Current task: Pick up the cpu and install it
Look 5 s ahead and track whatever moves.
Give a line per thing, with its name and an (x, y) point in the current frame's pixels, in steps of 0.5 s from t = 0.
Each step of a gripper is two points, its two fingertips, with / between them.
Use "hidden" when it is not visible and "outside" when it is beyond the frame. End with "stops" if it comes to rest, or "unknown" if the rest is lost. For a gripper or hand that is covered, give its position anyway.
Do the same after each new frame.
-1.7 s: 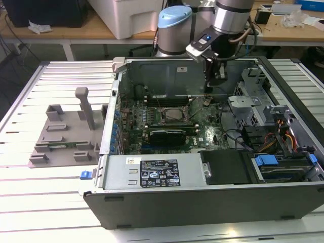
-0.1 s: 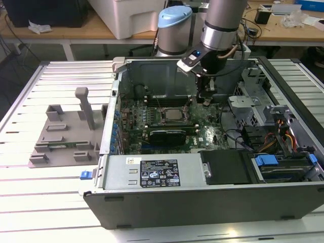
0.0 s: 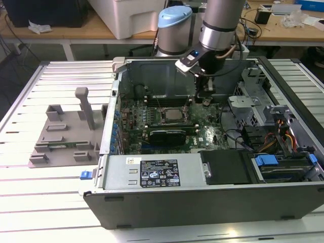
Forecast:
metal CPU socket cover plate: (188, 107) (186, 107) (184, 107) (183, 107) (179, 109) (176, 110) (174, 112) stops
robot gripper: (198, 102)/(198, 103) (194, 102)/(194, 104) (190, 102)/(191, 104) (188, 103)/(188, 104) (179, 106)/(180, 107) (172, 109)/(172, 110) (165, 112)/(166, 114) (164, 114)/(164, 115) (165, 114)/(165, 115) (170, 112)/(170, 114) (174, 110)/(175, 111)

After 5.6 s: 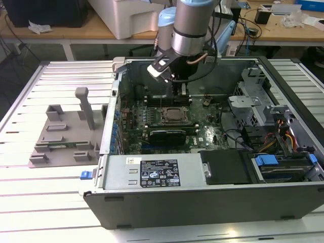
robot gripper: (177, 104)/(177, 106) (177, 100)/(177, 101) (177, 97)/(177, 98) stops

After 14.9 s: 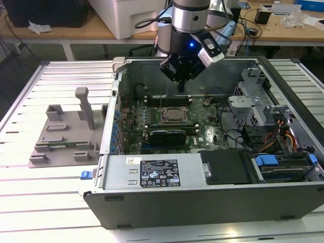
robot gripper: (180, 93)/(182, 92) (177, 93)/(178, 92) (173, 93)/(174, 92) (169, 93)/(171, 92) (166, 93)/(167, 92) (163, 93)/(165, 92) (160, 93)/(162, 92) (158, 93)/(159, 92) (155, 93)/(157, 92) (153, 93)/(155, 92) (151, 93)/(152, 93)

